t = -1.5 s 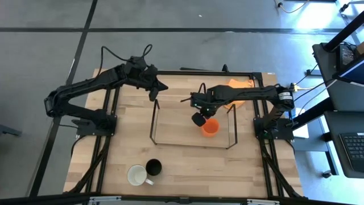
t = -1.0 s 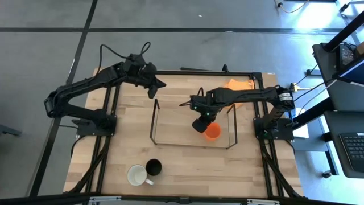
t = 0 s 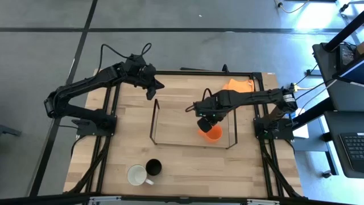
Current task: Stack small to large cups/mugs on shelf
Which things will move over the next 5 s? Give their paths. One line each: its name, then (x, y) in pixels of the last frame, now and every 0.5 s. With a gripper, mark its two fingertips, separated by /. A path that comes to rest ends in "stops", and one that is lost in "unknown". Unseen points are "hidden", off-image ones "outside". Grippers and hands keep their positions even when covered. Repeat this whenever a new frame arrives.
robot's right gripper: (212, 121)/(215, 119) (215, 125)/(218, 122) (215, 127)/(218, 124) (216, 128)/(218, 125) (212, 122)/(213, 121) (212, 121)/(212, 121) (210, 123)/(210, 121) (207, 123)/(206, 122) (204, 121)/(204, 119) (199, 129)/(200, 129) (199, 135)/(199, 135)

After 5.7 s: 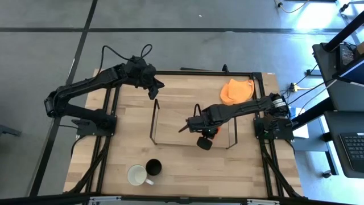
robot's left gripper: (164, 84)/(164, 85) (164, 85)/(164, 86) (164, 84)/(164, 85) (163, 84)/(164, 85) (163, 83)/(164, 84) (163, 84)/(164, 85) (161, 89)/(161, 90) (143, 99)/(143, 100) (133, 106)/(133, 107) (133, 118)/(133, 119) (132, 125)/(133, 126)
robot's right gripper: (209, 136)/(209, 135) (214, 137)/(215, 136) (204, 139)/(205, 139) (205, 136)/(205, 136) (209, 136)/(209, 136) (198, 137)/(198, 137) (183, 120)/(183, 120) (183, 113)/(183, 112) (175, 120)/(176, 116) (176, 140)/(176, 137) (178, 143)/(178, 139)

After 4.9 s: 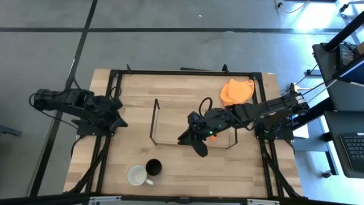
robot's left gripper: (128, 125)/(128, 126) (132, 132)/(132, 133) (123, 154)/(123, 154) (116, 164)/(116, 164) (115, 159)/(116, 161) (121, 162)/(123, 166) (129, 166)/(131, 169) (131, 165)/(134, 168) (130, 163)/(133, 166) (132, 162)/(134, 165) (134, 161)/(135, 162)
robot's right gripper: (178, 144)/(178, 141) (170, 130)/(169, 126) (177, 129)/(174, 123) (176, 138)/(174, 132) (172, 128)/(173, 123) (172, 129)/(173, 125) (175, 132)/(176, 127) stops

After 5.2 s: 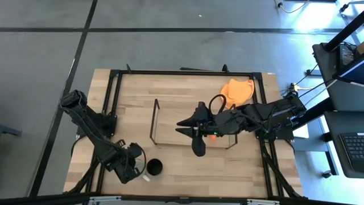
red and white mug: (137, 170) (138, 160) (140, 151) (148, 141) (163, 134) (173, 131) (179, 128) stops
robot's left gripper: (133, 160)/(133, 161) (129, 155)/(130, 155) (130, 142)/(130, 143) (146, 127)/(146, 128) (165, 122)/(165, 122) (178, 120)/(178, 120) (181, 118)/(181, 118) stops
robot's right gripper: (176, 130)/(177, 125) (180, 130)/(181, 126) (188, 137)/(189, 133) (196, 144)/(198, 140) (207, 135)/(209, 131) (213, 123)/(217, 120) (205, 122)/(208, 120) (199, 119)/(202, 117) stops

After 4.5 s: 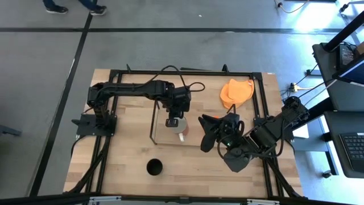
red and white mug: (177, 125) (177, 126) (177, 127) (177, 127) (177, 126) (177, 126) (177, 126) (183, 125) (186, 126) stops
robot's left gripper: (180, 116)/(180, 116) (180, 115)/(180, 116) (179, 118)/(179, 119) (183, 114)/(183, 116) (165, 112)/(165, 114) (165, 121)/(165, 122) (164, 127)/(164, 128) (172, 126)/(172, 127) (176, 128)/(176, 129) (180, 125)/(180, 125) (173, 126)/(173, 127)

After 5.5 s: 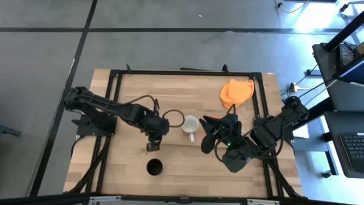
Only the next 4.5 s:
dark cup: (155, 167) (155, 167) (155, 167) (155, 167) (155, 167) (155, 167) (154, 167) (154, 166) (158, 165) (163, 132)
robot's left gripper: (161, 135)/(161, 137) (157, 146)/(156, 150) (154, 154)/(154, 159) (153, 156)/(153, 160) (155, 157)/(155, 161) (156, 157)/(155, 161) (155, 155)/(155, 159) (155, 157)/(155, 158) (158, 155)/(158, 155) (163, 123)/(163, 123)

